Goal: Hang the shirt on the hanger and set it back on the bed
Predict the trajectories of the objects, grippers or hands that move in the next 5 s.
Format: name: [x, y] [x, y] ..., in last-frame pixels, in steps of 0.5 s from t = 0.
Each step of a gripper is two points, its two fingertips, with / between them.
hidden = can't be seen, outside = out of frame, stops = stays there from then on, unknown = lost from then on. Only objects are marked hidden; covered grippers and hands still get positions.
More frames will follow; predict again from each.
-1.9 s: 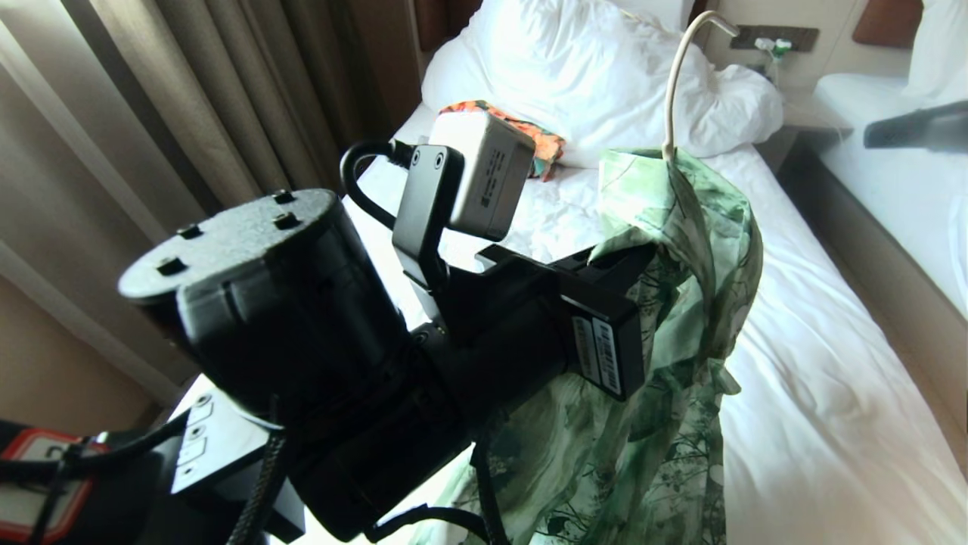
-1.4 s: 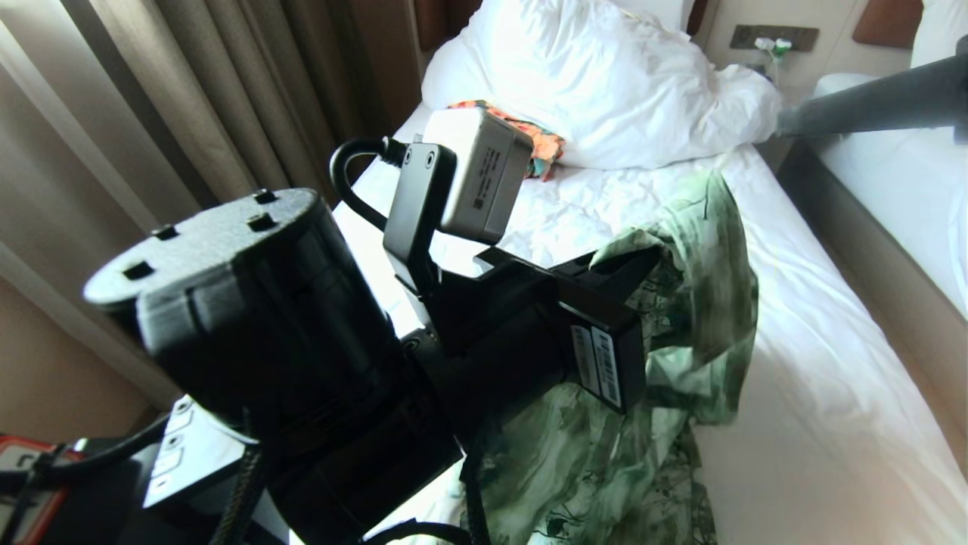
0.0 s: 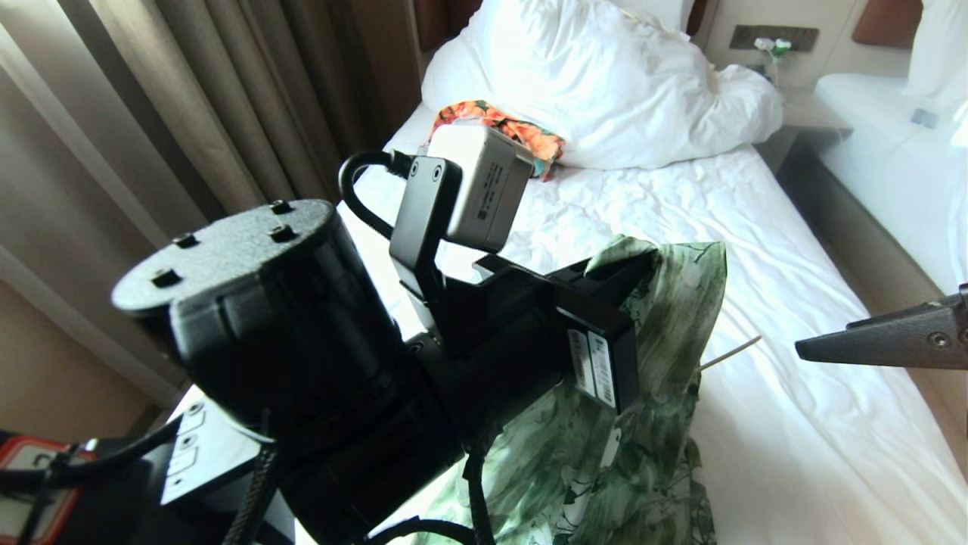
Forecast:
green floral shirt: [593, 436] [593, 435] [593, 433] [593, 433] [596, 431] [611, 422] [625, 406] [639, 390] [643, 376] [647, 367] [647, 382]
cream wire hanger: [658, 386] [658, 385] [657, 383] [656, 383] [662, 380] hidden hidden [711, 329] [711, 317] [714, 295] hidden
robot's left gripper: [638, 254]/[642, 255] [634, 252]/[638, 253] [631, 247]/[635, 249] [631, 247]/[635, 248] [633, 247]/[636, 248] [633, 249]/[636, 250] [621, 255]/[624, 256] [619, 244]/[623, 245] [618, 226]/[621, 228] [644, 181]/[649, 183] [721, 281]/[726, 284]
robot's right gripper: [794, 344]/[841, 322] [766, 349]/[823, 360] [722, 312]/[769, 348] [697, 320]/[741, 345] [710, 309]/[712, 310] [715, 272]/[716, 272] [739, 213]/[740, 214] [774, 145]/[775, 146] [794, 122]/[794, 124] [769, 123]/[769, 125] [733, 121]/[734, 122]

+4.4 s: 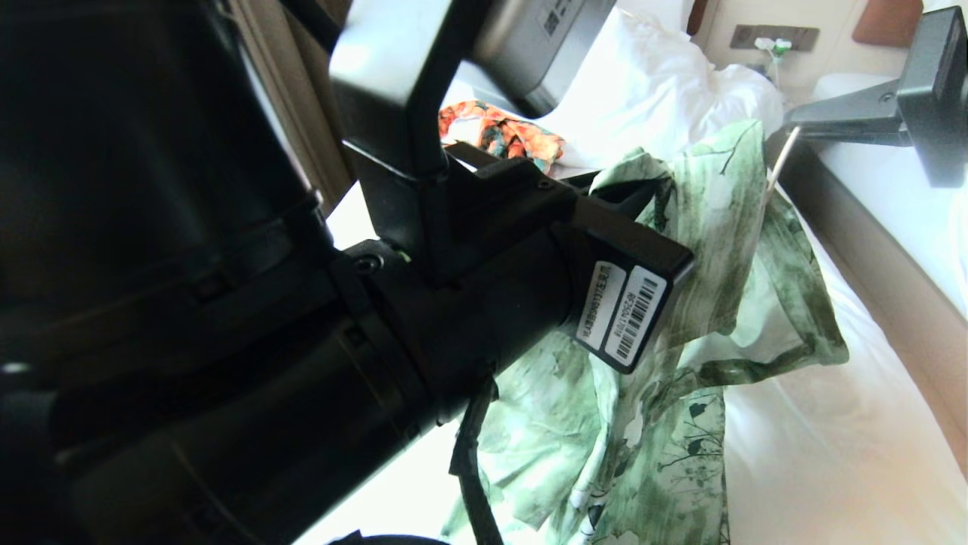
green floral shirt: [647, 363] [647, 380] [645, 389] [643, 396] [638, 402] [638, 408] [646, 410] [656, 407] [665, 397] [670, 377] [681, 372]
cream wire hanger: [714, 295] hidden hidden [714, 269] [717, 267] [718, 263] [722, 254] [730, 247] [737, 245] [758, 207] [786, 197]
robot's left gripper: [635, 180]/[639, 182] [701, 266]/[706, 269] [716, 294]/[720, 297] [707, 308]/[712, 311] [610, 241]/[685, 285] [577, 296]/[675, 369] [498, 223]/[605, 282] [445, 182]/[463, 189] [246, 213]/[247, 214] [43, 266]/[45, 266] outside
robot's right gripper: [781, 114]/[781, 115] [735, 121]/[735, 123] [738, 109]/[739, 110] [750, 97]/[750, 98] [759, 87]/[760, 88] [757, 80]/[758, 82] [767, 52]/[768, 54] [778, 40]/[778, 41] [776, 43]/[777, 44] outside outside

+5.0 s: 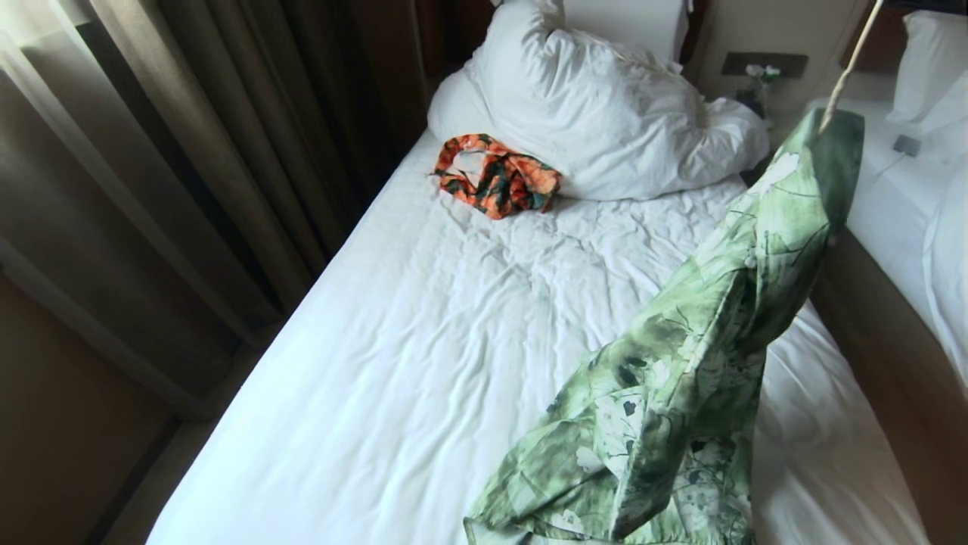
green floral shirt: [681, 372] [703, 355] [716, 331] [732, 315] [739, 270] [743, 227] [732, 221] [725, 222] [737, 218] [746, 225] [733, 237]
cream wire hanger: [786, 197] [804, 194] [813, 182] [821, 181] [838, 125] [853, 73] [835, 79] [826, 82] [841, 93] [846, 108] [821, 122]

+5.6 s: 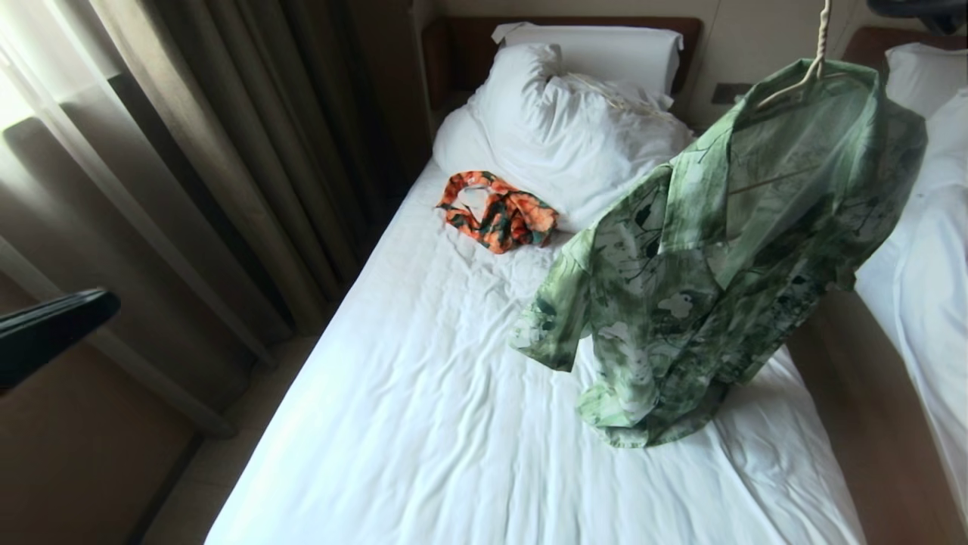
green floral shirt: [717, 251] [700, 266] [685, 278] [679, 290] [674, 295] stops
cream wire hanger: [791, 139] [759, 160] [734, 177] [715, 194] [703, 201] [702, 201] [705, 200] [705, 199] [701, 202] [695, 202] [691, 201]
robot's left gripper: [120, 300]/[121, 301] [312, 296]/[312, 297] [526, 300]/[527, 300] [669, 362]/[671, 363] [663, 320]/[665, 321] [659, 291]/[660, 291] [641, 278]/[668, 283] [613, 270]/[676, 282] [603, 261]/[677, 276] [621, 254]/[705, 270] [649, 255]/[700, 265]
robot's right gripper: outside outside [757, 5]/[758, 6] [727, 39]/[729, 39] [722, 47]/[723, 48] [721, 49]/[722, 50] [724, 44]/[725, 45] [724, 44]/[725, 45] [721, 51]/[722, 52] [712, 55]/[713, 56] [705, 57]/[706, 58]

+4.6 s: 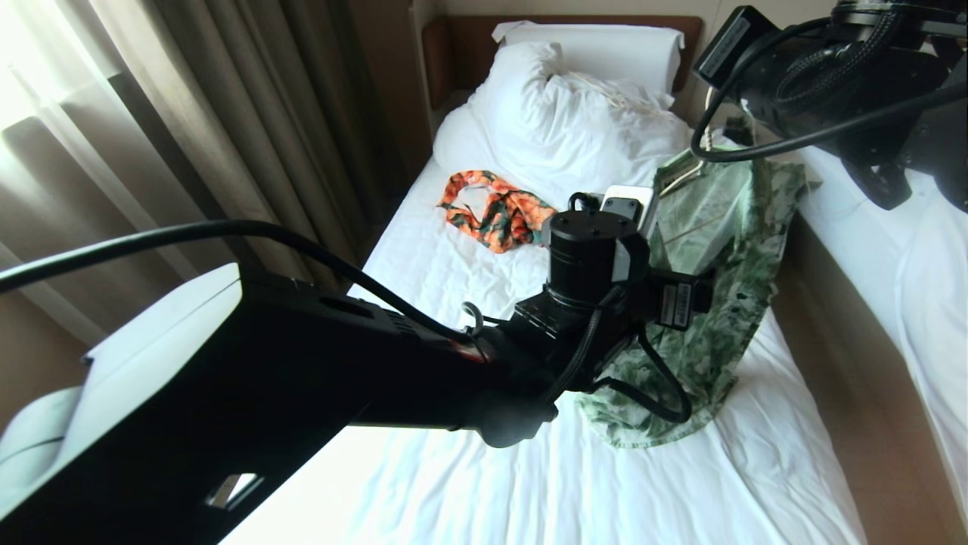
green floral shirt: [673, 301] [676, 303] [673, 301] [659, 309] [644, 315] [646, 313] [652, 311] [656, 310] [662, 306] [662, 308] [656, 312]
cream wire hanger: [694, 201] [690, 201] [695, 198] [693, 209] [676, 213] [676, 209] [681, 206] [683, 203] [688, 199] [687, 203] [684, 210]
robot's left gripper: [627, 255]/[713, 273] [653, 255]/[696, 264] [658, 254]/[660, 255] [605, 273]/[606, 273] [486, 263]/[487, 263] [517, 280]/[531, 283] [578, 305]/[639, 316] [604, 300]/[681, 313] [603, 280]/[684, 290] [621, 270]/[679, 275] [638, 270]/[640, 270]
robot's right gripper: [709, 57]/[710, 58] [705, 56]/[706, 56] [714, 49]/[716, 50] [717, 60]/[718, 61] [696, 81]/[698, 81] [698, 74]/[699, 75] [699, 67]/[700, 68] [700, 64]/[701, 64] [707, 57]/[708, 58] [704, 66]/[705, 67] [703, 71]/[704, 72]

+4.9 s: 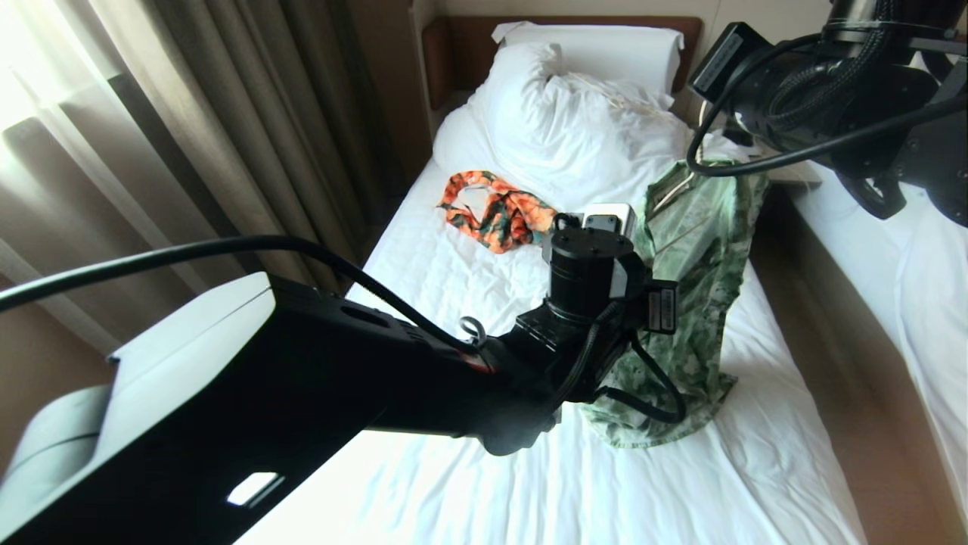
green floral shirt: [659, 312] [635, 313] [605, 306] [608, 303] [645, 316] [643, 330] [634, 354] [632, 371] [634, 378] stops
cream wire hanger: [685, 209] [675, 216] [659, 223] [657, 223] [651, 232] [638, 248] [611, 276] [614, 316] [634, 357] [639, 381] [641, 381]
robot's left gripper: [644, 272]/[645, 272] [584, 280]/[586, 280] [496, 276]/[497, 276] [471, 279]/[473, 279] [457, 290]/[493, 292] [417, 307]/[418, 307] [363, 329]/[364, 329] [325, 347]/[326, 347] [286, 380]/[288, 380] [281, 397]/[282, 397] [282, 398]/[283, 398]
robot's right gripper: [703, 70]/[704, 71] [712, 71]/[713, 72] [707, 75]/[709, 76] [704, 77]/[705, 78] [690, 88]/[691, 88] [666, 118]/[668, 119] [637, 175]/[638, 176] [637, 186]/[638, 187] [665, 257]/[666, 258] [658, 301]/[659, 301] [652, 306]/[653, 307]

